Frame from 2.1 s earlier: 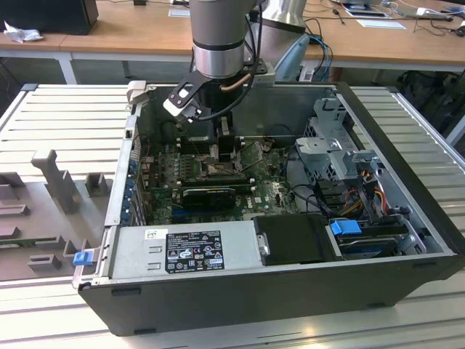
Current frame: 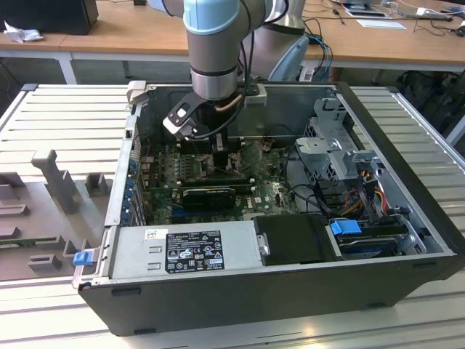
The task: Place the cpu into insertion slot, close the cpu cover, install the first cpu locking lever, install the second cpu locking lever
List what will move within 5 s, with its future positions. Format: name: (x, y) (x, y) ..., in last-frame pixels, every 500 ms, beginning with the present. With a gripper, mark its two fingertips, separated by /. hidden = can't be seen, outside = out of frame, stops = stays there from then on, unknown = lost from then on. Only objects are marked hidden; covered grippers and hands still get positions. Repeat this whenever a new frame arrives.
gripper: (220, 172)/(218, 158) (220, 174)/(218, 159) (220, 174)/(218, 159) (220, 167)/(219, 160) (219, 163)/(219, 163) (219, 162)/(219, 162) (219, 162)/(219, 162) stops

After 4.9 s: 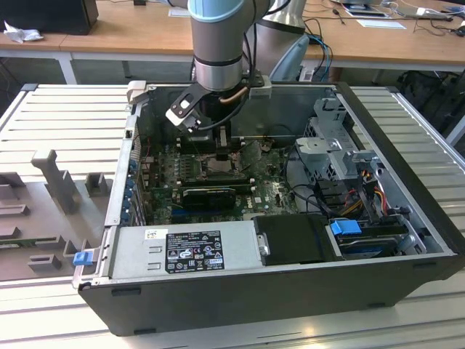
gripper: (222, 160)/(222, 160) (222, 158)/(222, 158) (223, 153)/(223, 153) (224, 151)/(224, 150) (225, 149)/(225, 149) (226, 146)/(226, 145) (228, 144)/(227, 144) (228, 141)/(228, 141) (231, 140)/(231, 140) (233, 136)/(233, 136) (242, 136)/(241, 136)

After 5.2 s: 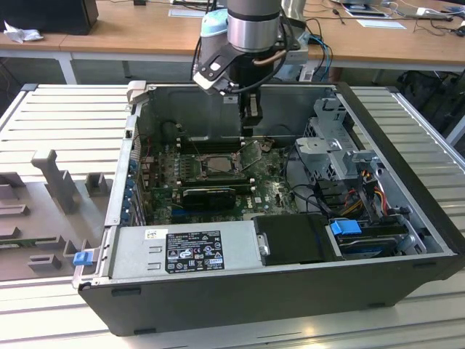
metal CPU socket cover: (250, 156) (250, 156) (250, 156) (250, 156) (250, 156) (250, 156) (249, 155) (247, 155) (245, 154) (243, 153) (240, 153)
gripper: (246, 136)/(246, 136) (251, 138)/(251, 137) (252, 144)/(252, 143) (260, 145)/(260, 145) (263, 146)/(263, 146) (269, 148)/(269, 148) (269, 150)/(269, 150) (266, 150)/(266, 150) (265, 150)/(265, 150) (262, 149)/(262, 149) (257, 149)/(257, 149)

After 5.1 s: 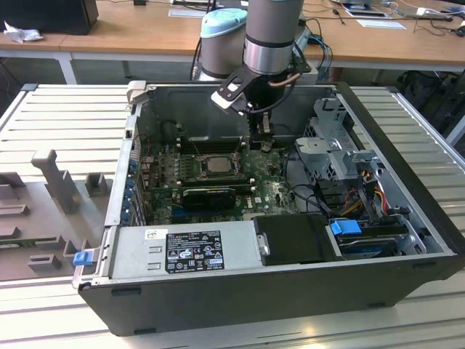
metal CPU socket cover: (240, 153) (238, 153) (236, 153) (233, 154) (224, 162) (220, 165) stops
gripper: (255, 149)/(255, 149) (251, 149)/(251, 149) (247, 149)/(247, 149) (241, 150)/(241, 149) (235, 152)/(234, 151) (229, 155)/(229, 155) (222, 156)/(222, 155) stops

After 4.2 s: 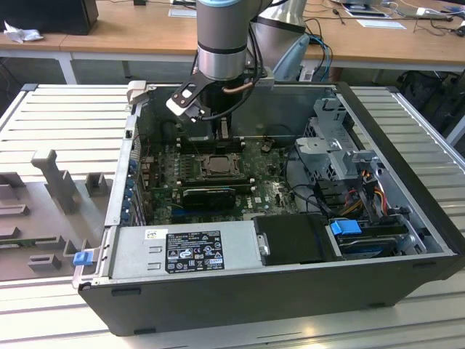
gripper: (220, 154)/(220, 154) (220, 154)/(220, 153) (220, 153)/(220, 153) (220, 152)/(220, 152) (220, 150)/(220, 150) (220, 149)/(220, 149) (220, 148)/(220, 148) (220, 147)/(220, 146) (220, 145)/(220, 144) (221, 142)/(220, 141) (221, 141)/(220, 140)

